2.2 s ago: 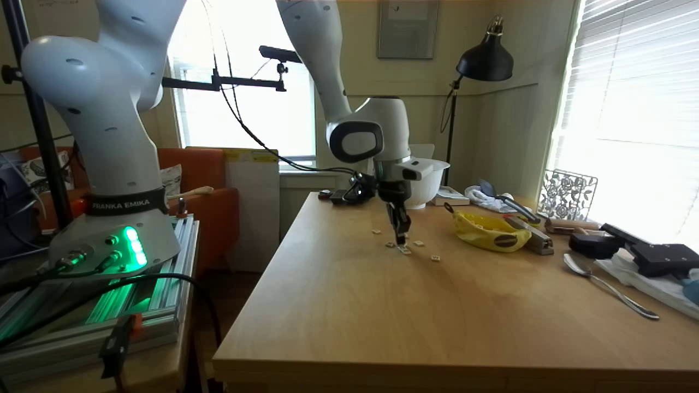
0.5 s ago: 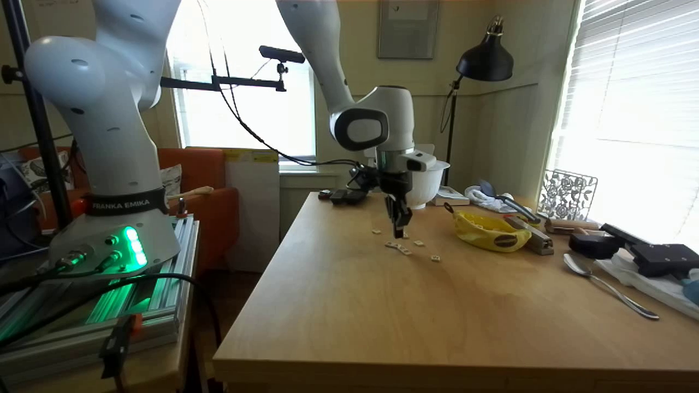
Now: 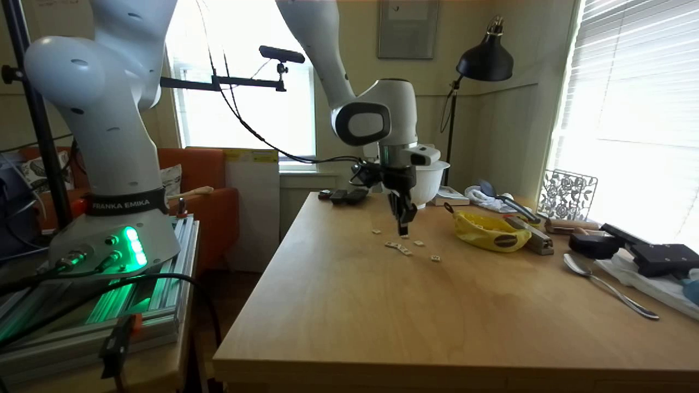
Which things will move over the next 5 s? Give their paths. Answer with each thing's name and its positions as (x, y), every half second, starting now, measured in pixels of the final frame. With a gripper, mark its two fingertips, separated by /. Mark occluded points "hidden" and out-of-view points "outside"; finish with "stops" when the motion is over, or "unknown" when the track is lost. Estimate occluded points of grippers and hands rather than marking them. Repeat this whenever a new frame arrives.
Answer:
gripper: (404, 234)/(404, 234) (403, 240)/(403, 240) (400, 248)/(400, 248) (403, 249)/(403, 249) (402, 249)/(402, 249) (402, 248)/(402, 248) (401, 247)/(401, 247) (401, 247)/(401, 247) (400, 246)/(400, 246) (400, 246)/(400, 246) (408, 242)/(408, 242)

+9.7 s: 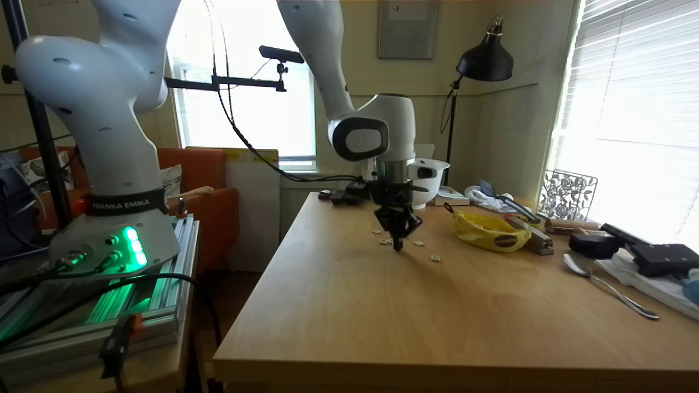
gripper: (399, 248)/(398, 248) (398, 247)/(398, 247) (401, 231)/(400, 231) (389, 227)/(389, 227) (380, 232)/(380, 232) (381, 235)/(381, 235) (383, 239)/(383, 239) stops

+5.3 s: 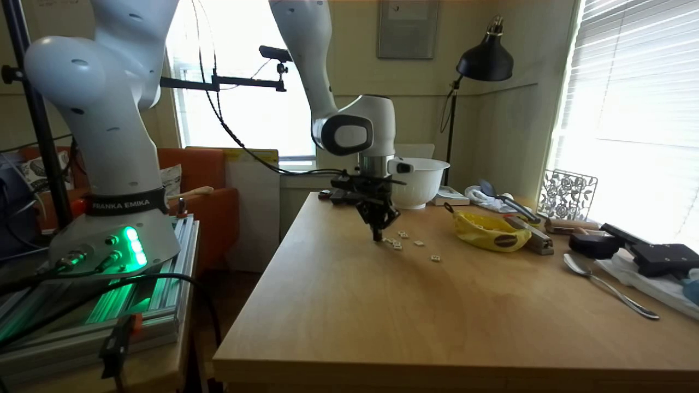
gripper: (379, 239)/(378, 239) (378, 238)/(378, 238) (379, 238)/(378, 238) (380, 238)/(380, 238) (382, 237)/(382, 237) (383, 237)/(383, 237) (383, 237)/(383, 237) (384, 237)/(383, 237) (385, 237)/(384, 237) (390, 229)/(390, 229) (396, 228)/(396, 228)

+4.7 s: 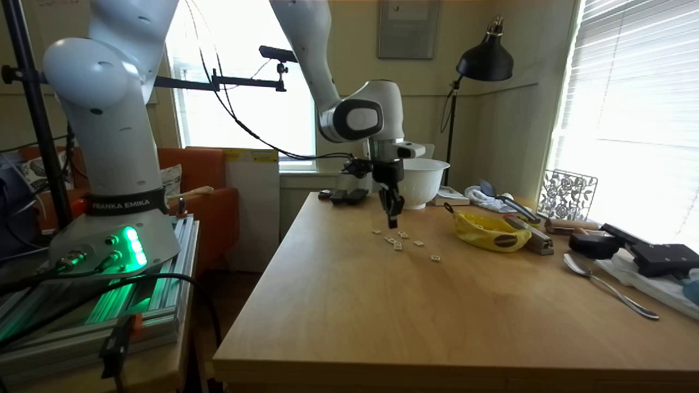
gripper: (394, 227)/(393, 227) (398, 231)/(397, 231) (399, 240)/(399, 240) stops

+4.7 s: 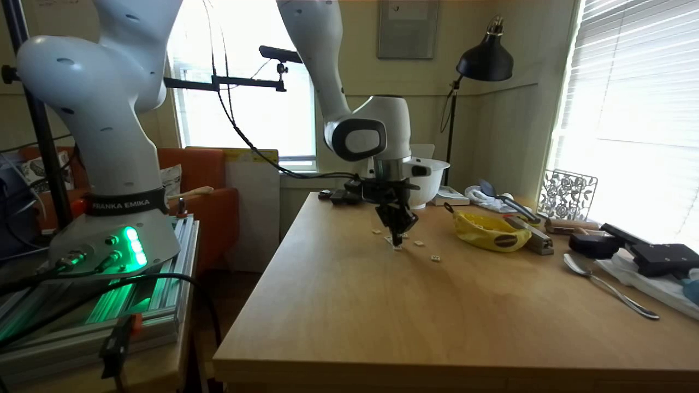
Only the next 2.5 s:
gripper: (398, 243)/(398, 243) (406, 227)/(406, 227) (411, 198)/(411, 198) (403, 193)/(392, 188) (397, 189)/(379, 181) (395, 190)/(378, 181)

